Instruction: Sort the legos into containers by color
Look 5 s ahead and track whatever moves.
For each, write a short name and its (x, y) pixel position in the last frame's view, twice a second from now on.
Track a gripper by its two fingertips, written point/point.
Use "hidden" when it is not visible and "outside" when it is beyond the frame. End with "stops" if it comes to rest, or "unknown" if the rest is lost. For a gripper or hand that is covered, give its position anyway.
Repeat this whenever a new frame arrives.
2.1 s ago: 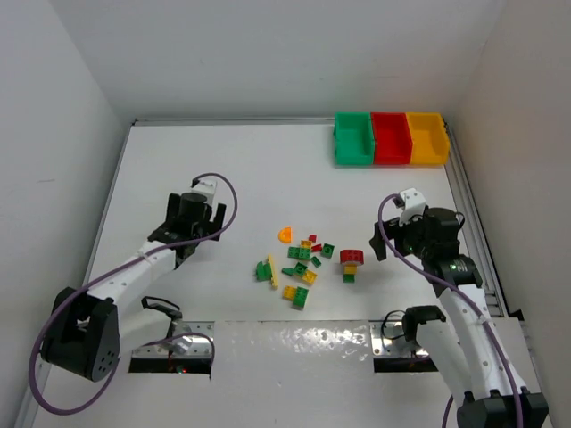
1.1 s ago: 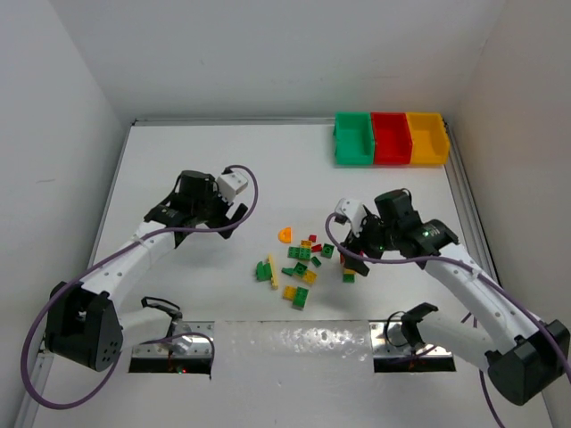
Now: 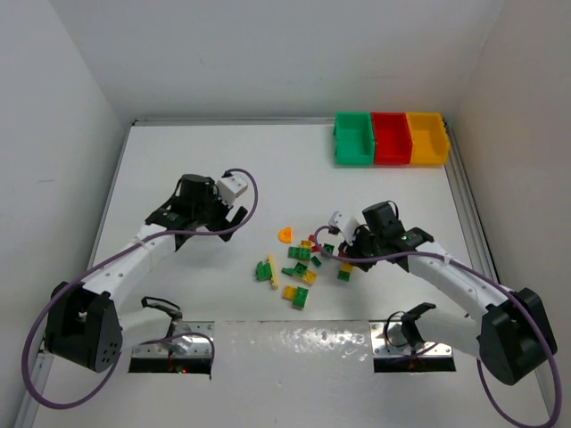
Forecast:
red rounded lego piece: (349, 255) (344, 236) (332, 193) (318, 181) (307, 184) (306, 183) (305, 185) (327, 169) (359, 140) hidden hidden
yellow lego brick: (346, 267) (338, 247) (323, 203) (307, 189) (297, 191) hidden hidden hidden hidden hidden hidden
green lego brick: (344, 276) (333, 255) (314, 209) (299, 193) hidden hidden hidden hidden hidden hidden hidden
robot's left gripper: (217, 206)/(238, 226) (217, 205)/(239, 226) (244, 169)/(267, 197) (283, 170)/(299, 204) (292, 181)/(302, 211) (295, 187)/(300, 200) (295, 188)/(299, 198) (284, 190)/(289, 200) (280, 191)/(286, 201) (269, 183)/(276, 192) (256, 181)/(264, 189)
robot's right gripper: (351, 262)/(356, 252) (348, 258)/(354, 249) (333, 200)/(343, 195) (316, 189)/(326, 188) (304, 192)/(314, 191) (302, 193)/(311, 191) (303, 193)/(312, 192) (341, 168)/(351, 168) (356, 144)/(366, 145) (375, 132)/(384, 133) (382, 133)/(391, 133)

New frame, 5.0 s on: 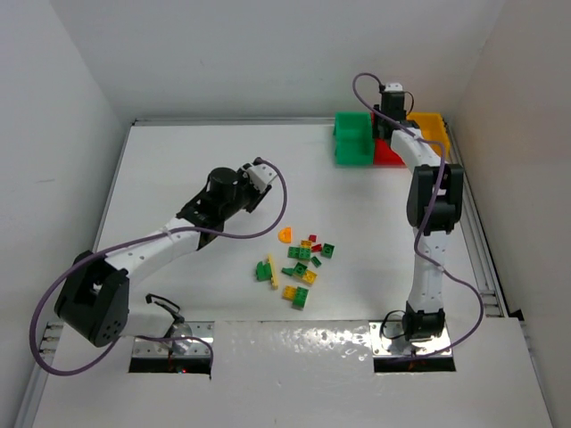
yellow lego brick: hidden hidden (271, 180) (280, 186) (290, 204) (290, 210) (288, 210) (287, 207) (288, 203) (290, 205) (291, 207)
robot's left gripper: (256, 181)/(264, 188) (258, 183)/(266, 191) (260, 182)/(267, 190) (272, 178)/(278, 187) (285, 199)/(286, 210) (288, 205)/(289, 216) (288, 206)/(289, 217) (283, 186)/(287, 223) (266, 180)/(271, 216) (276, 194)/(277, 221) (279, 202)/(280, 214)
robot's right gripper: (381, 132)/(390, 132) (384, 138)/(393, 138) (389, 137)/(404, 136) (368, 150)/(388, 145) (301, 211)/(308, 185) (290, 219)/(293, 200) (290, 216)/(291, 206) (290, 212)/(292, 202) (291, 211)/(293, 200) (294, 214)/(296, 203) (295, 215)/(297, 204)

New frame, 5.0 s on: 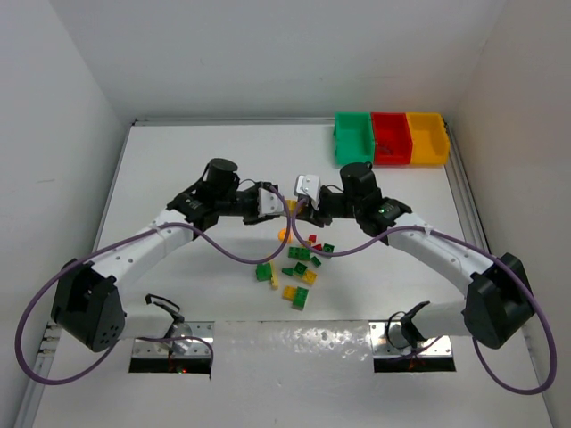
yellow lego brick: (291, 207) (295, 202) (307, 186) hidden hidden hidden hidden hidden hidden hidden (421, 137)
green lego brick: hidden hidden (275, 206) (276, 191) (270, 190) (269, 190) (279, 178) (312, 138) (342, 123) (349, 126) hidden
robot's left gripper: (279, 202)/(280, 214) (276, 199)/(278, 210) (263, 204)/(267, 214) (263, 186)/(269, 195) (254, 189)/(261, 197) (256, 189)/(263, 196) (267, 176)/(274, 183) (302, 143)/(308, 150) (331, 123)/(338, 129) (340, 118)/(347, 126) (344, 127)/(351, 133)
robot's right gripper: (295, 215)/(297, 204) (300, 211)/(302, 201) (314, 189)/(320, 180) (382, 112)/(392, 113) (417, 120)/(426, 123) (426, 129)/(434, 131) (420, 130)/(442, 135) (393, 130)/(419, 133) (377, 119)/(398, 124) (354, 109)/(369, 119) (356, 116)/(369, 127)

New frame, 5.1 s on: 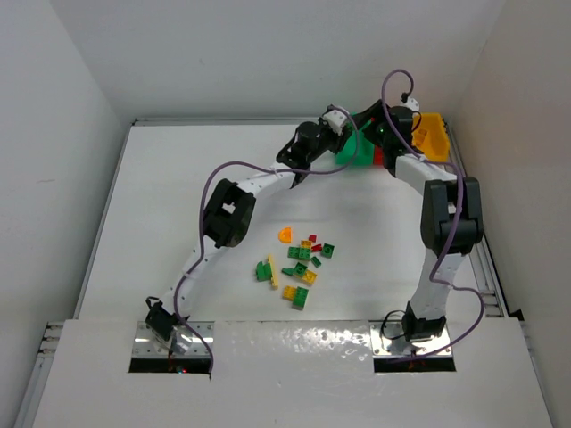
robot's left gripper: (344, 126)/(351, 132) (346, 133)/(354, 137) (342, 135)/(350, 139) (341, 133)/(354, 139) (343, 126)/(358, 133) (318, 142)/(326, 159) (272, 212)/(273, 232) (246, 211)/(258, 226) (231, 207)/(247, 218) stops
robot's right gripper: (355, 117)/(368, 128) (366, 121)/(381, 132) (370, 122)/(386, 132) (370, 123)/(387, 132) (370, 125)/(389, 133) (375, 128)/(397, 136) (341, 192)/(360, 184) (328, 261)/(336, 242) (328, 258)/(334, 243) (329, 254)/(331, 248) (328, 234)/(333, 227)

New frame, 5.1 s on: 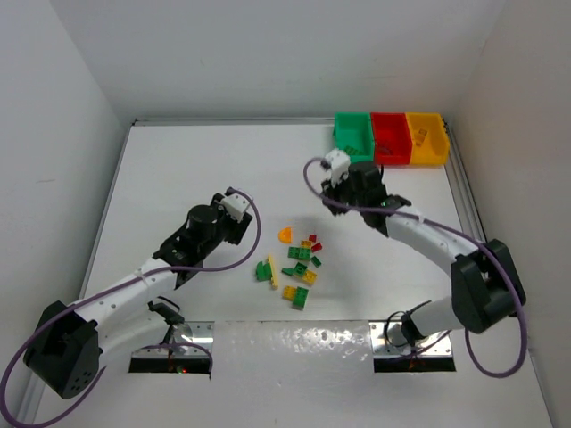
robot's left gripper: (231, 208)/(246, 219) (226, 214)/(242, 224) (225, 213)/(241, 223) (227, 213)/(242, 225) (254, 235)/(259, 255) (253, 235)/(259, 256) stops
robot's right gripper: (326, 200)/(333, 195) (342, 116)/(350, 118) (350, 129)/(358, 131) (346, 126)/(358, 127) (317, 218)/(327, 213) (316, 252)/(326, 246) (315, 262)/(324, 255) (314, 258)/(319, 254) (312, 260)/(318, 255) (310, 260)/(316, 255) (311, 260)/(313, 259)

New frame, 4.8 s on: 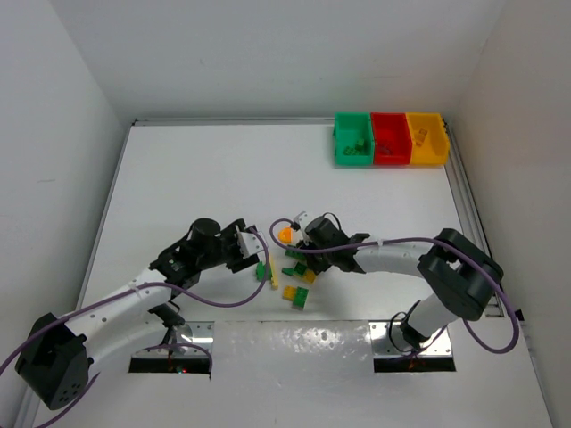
robot's left gripper: (249, 234)/(257, 254) (248, 233)/(256, 252) (227, 210)/(245, 222) (221, 213)/(239, 223) (218, 211)/(237, 221) (214, 207)/(234, 217) (198, 210)/(219, 215) (199, 211)/(221, 217) stops
robot's right gripper: (310, 265)/(316, 260) (319, 256)/(321, 255) (334, 132)/(337, 132) (349, 127)/(351, 127) (342, 129)/(360, 130) (322, 149)/(327, 146) (274, 226)/(293, 215) (272, 236)/(291, 224) (286, 239)/(295, 216) (285, 246)/(289, 224) (285, 242)/(287, 229)

